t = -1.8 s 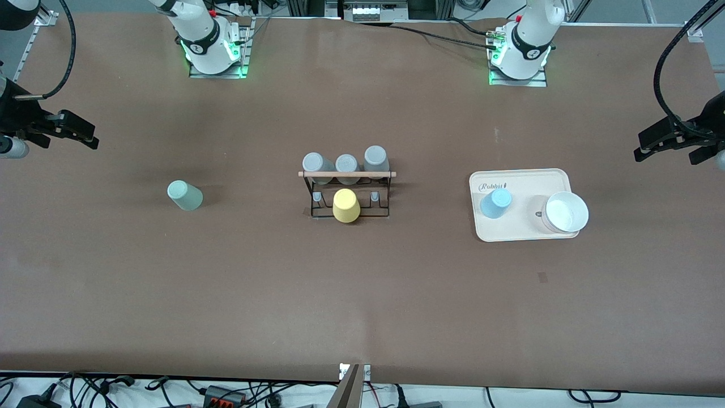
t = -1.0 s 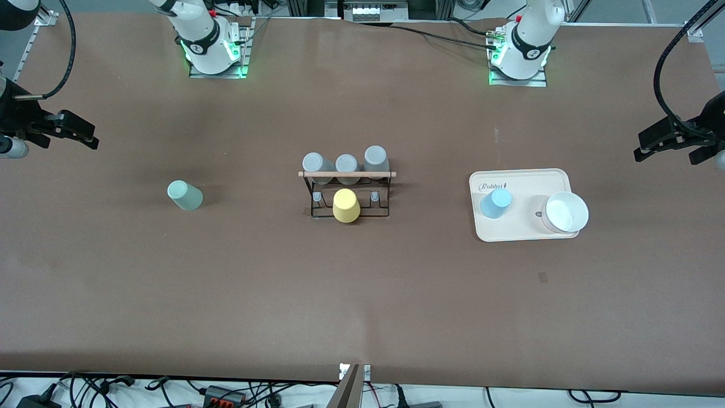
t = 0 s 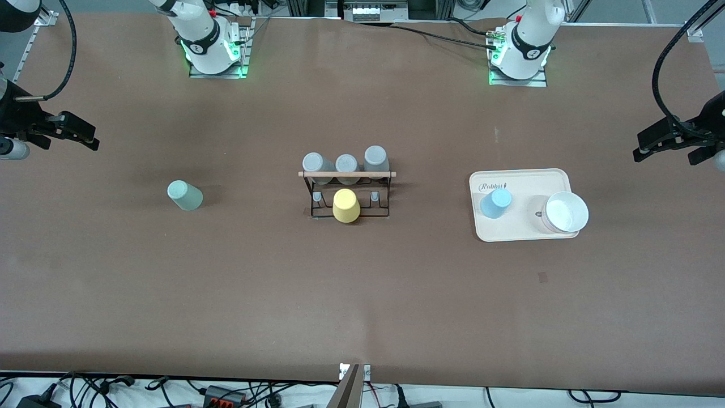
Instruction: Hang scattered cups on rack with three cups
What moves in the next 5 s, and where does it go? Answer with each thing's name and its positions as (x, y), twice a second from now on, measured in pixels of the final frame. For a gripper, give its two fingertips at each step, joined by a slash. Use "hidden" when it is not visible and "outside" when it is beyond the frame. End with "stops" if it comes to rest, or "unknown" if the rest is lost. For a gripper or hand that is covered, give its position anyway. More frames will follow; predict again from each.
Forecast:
light blue cup: (495, 203) (495, 203) (495, 203) (495, 203) (495, 203) (495, 203) (495, 204) (493, 208) (486, 214) (423, 207) hidden
robot's left gripper: (636, 157)/(688, 160) (619, 156)/(667, 160) (568, 171)/(611, 172) (532, 187)/(569, 188) (500, 196)/(532, 195) (490, 202)/(520, 199) (489, 201)/(512, 199) (492, 207)/(512, 205) (481, 212)/(502, 207) (416, 206)/(437, 197) (376, 193)/(397, 183)
robot's right gripper: (51, 145)/(95, 146) (68, 150)/(111, 149) (68, 152)/(111, 151) (67, 156)/(110, 156) stops

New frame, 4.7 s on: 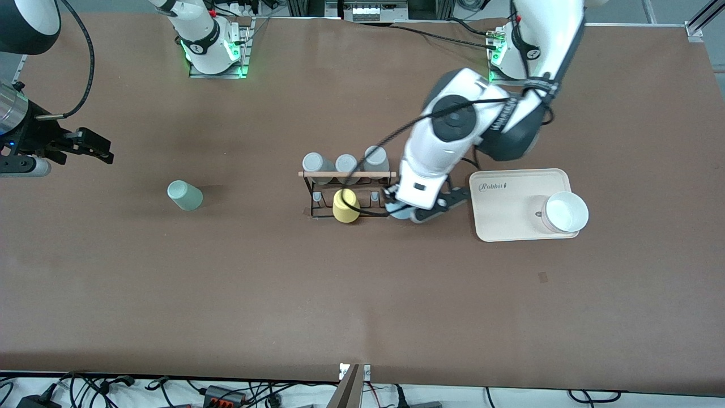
light blue cup: (399, 204) hidden hidden hidden (374, 204) stops
robot's left gripper: (393, 200)/(414, 190) (372, 190)/(393, 180) (367, 193)/(387, 184) (366, 197)/(385, 187) (363, 197)/(385, 187) (378, 205)/(403, 192) (472, 215)/(508, 199) (553, 206)/(594, 196) (611, 175)/(656, 171) (624, 140)/(672, 140) (629, 136)/(675, 134)
robot's right gripper: (66, 160)/(109, 160) (66, 161)/(108, 161) (66, 162)/(108, 163) (71, 166)/(112, 166) (82, 172)/(122, 172) (101, 180)/(138, 180) (122, 189)/(156, 189) (147, 195)/(178, 195) (163, 193)/(192, 193) (165, 193)/(193, 193) (167, 196)/(188, 196)

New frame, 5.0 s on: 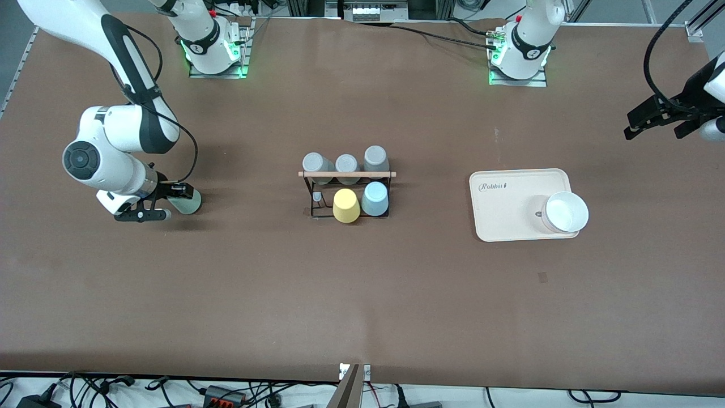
mint green cup: (183, 198) (224, 195) (265, 193) (298, 192) (309, 197) (318, 201) stops
robot's left gripper: (628, 136)/(675, 134) (633, 132)/(680, 130) (636, 146)/(683, 144) (639, 150)/(687, 148) (640, 151)/(688, 149) (640, 151)/(688, 149) (640, 151)/(688, 149) (641, 151)/(688, 149) (640, 152)/(688, 150) (641, 151)/(689, 151) (647, 150)/(697, 152)
robot's right gripper: (168, 196)/(188, 195) (181, 191)/(205, 191) (249, 182)/(273, 187) (287, 181)/(310, 190) (297, 191)/(318, 199) (303, 192)/(324, 200) (306, 192)/(326, 200) (300, 193)/(327, 205) (269, 194)/(300, 210) (169, 208)/(205, 221) (52, 201)/(94, 205)

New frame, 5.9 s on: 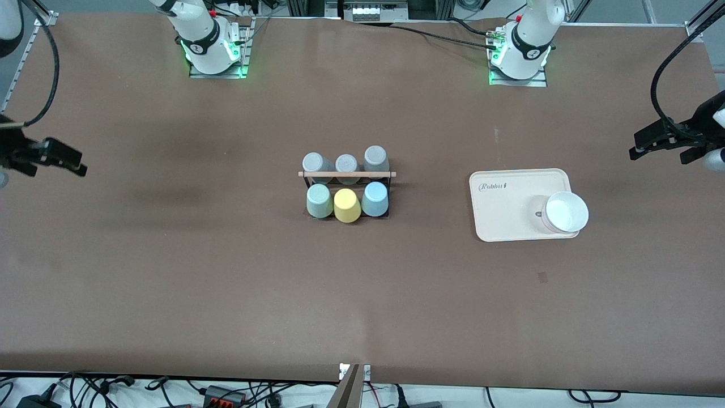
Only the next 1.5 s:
robot's right gripper: (37, 171)/(83, 172) (53, 145)/(97, 145) stops

